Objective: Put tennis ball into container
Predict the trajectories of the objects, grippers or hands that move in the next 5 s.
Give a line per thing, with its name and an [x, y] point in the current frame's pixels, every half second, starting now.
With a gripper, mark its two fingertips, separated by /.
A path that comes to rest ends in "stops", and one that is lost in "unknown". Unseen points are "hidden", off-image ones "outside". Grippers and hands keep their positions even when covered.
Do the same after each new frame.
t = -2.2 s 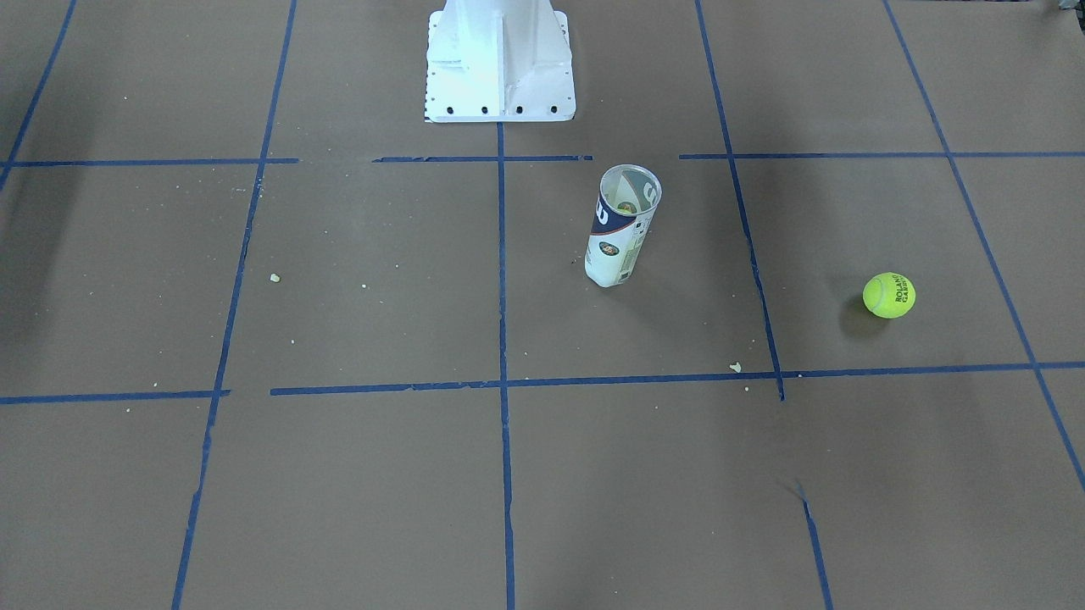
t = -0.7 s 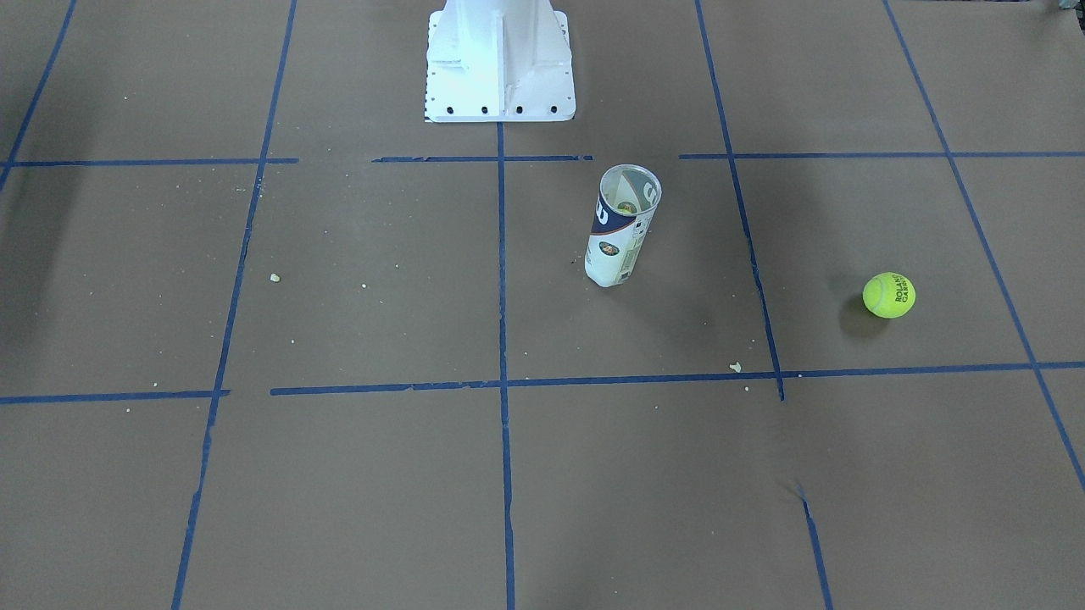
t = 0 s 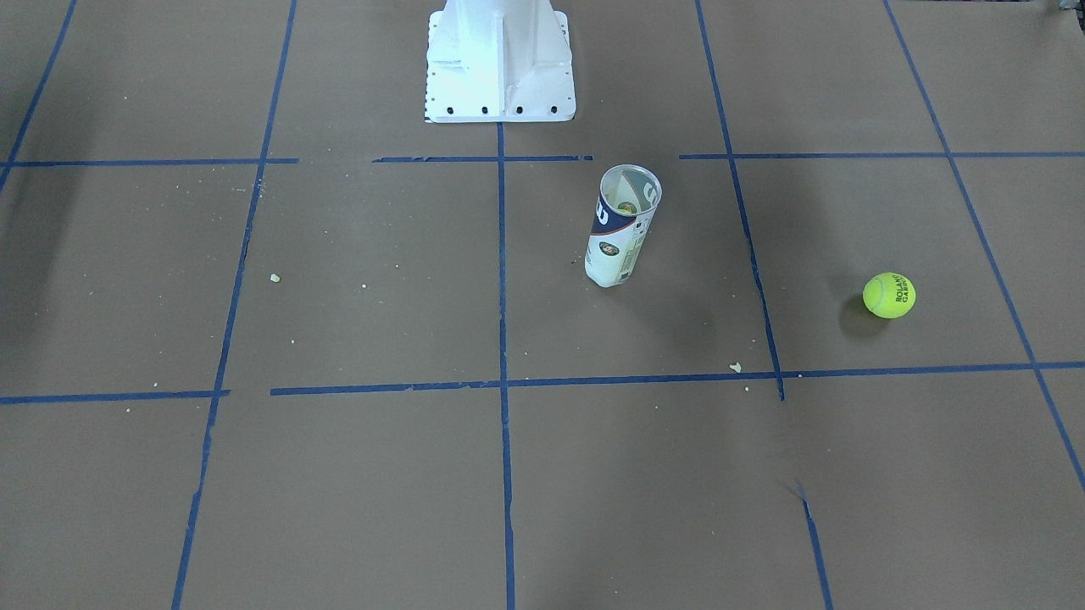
robot's left gripper: outside [1043, 265]/[979, 257] [989, 276]/[929, 272] [956, 282]/[899, 280] [930, 289]/[876, 286] [921, 290]/[867, 287] [916, 293]/[863, 291] [915, 298]/[862, 295] [908, 297]/[856, 293] [898, 299]/[856, 295] [893, 284]/[856, 279]

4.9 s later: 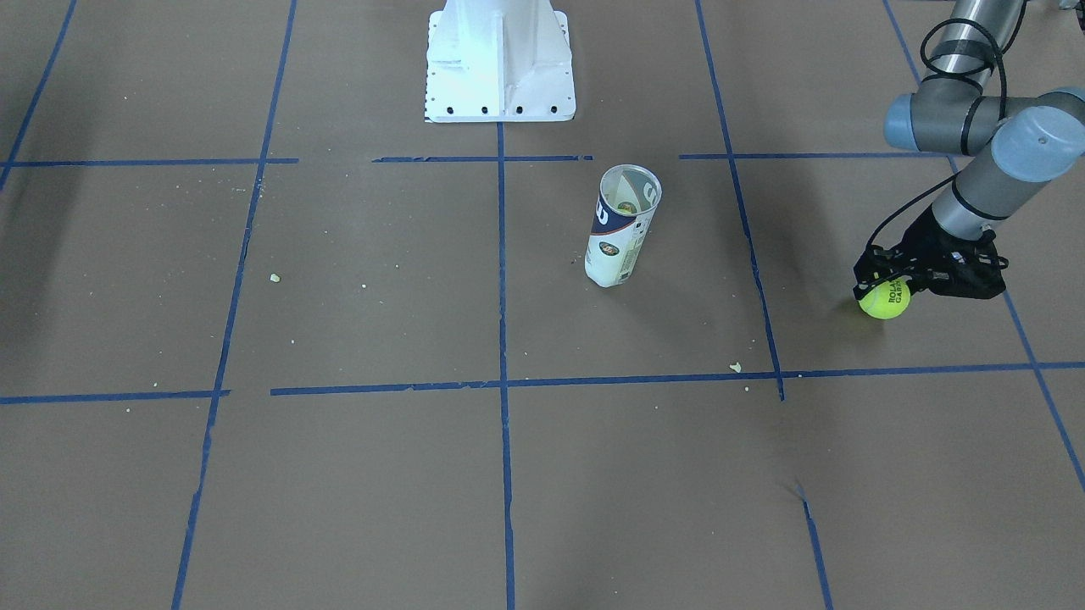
yellow tennis ball: [883, 295] [904, 260] [920, 229] [890, 228] [746, 204] [651, 189] [639, 191] [629, 194] stops
robot's left gripper: [891, 292]/[854, 287] [910, 254]/[872, 248] [931, 235]/[888, 232] [861, 230]/[816, 231] [704, 201]/[662, 205] [665, 183]/[622, 189] [657, 177]/[614, 183] [667, 172]/[606, 180] [678, 177]/[614, 183] [806, 222]/[735, 218] [1065, 266]/[985, 256]

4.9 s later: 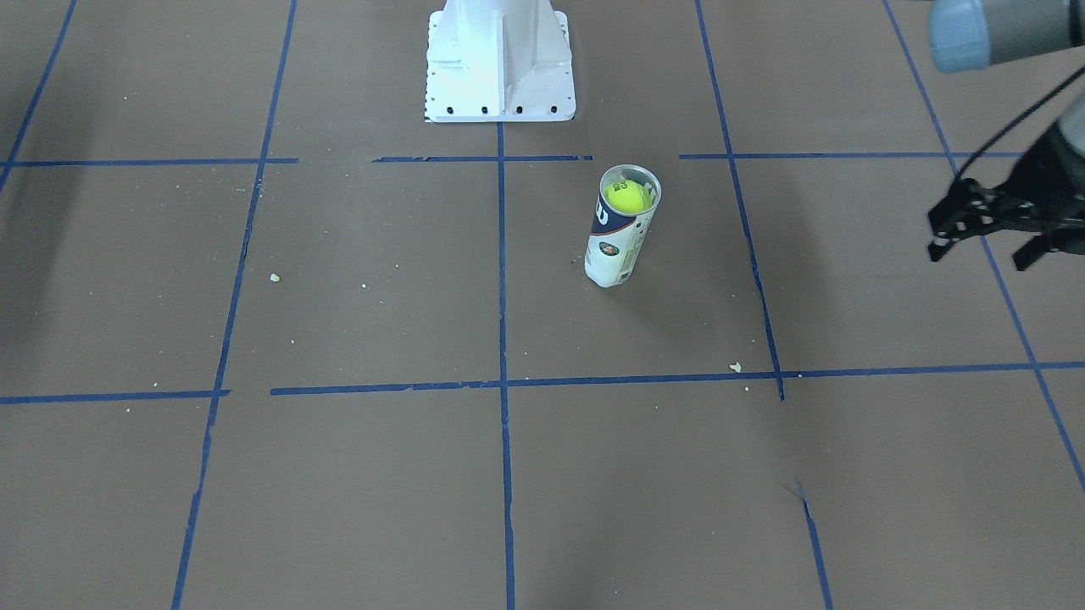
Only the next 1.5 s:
robot's left gripper: [1007, 265]/[929, 256] outside outside outside

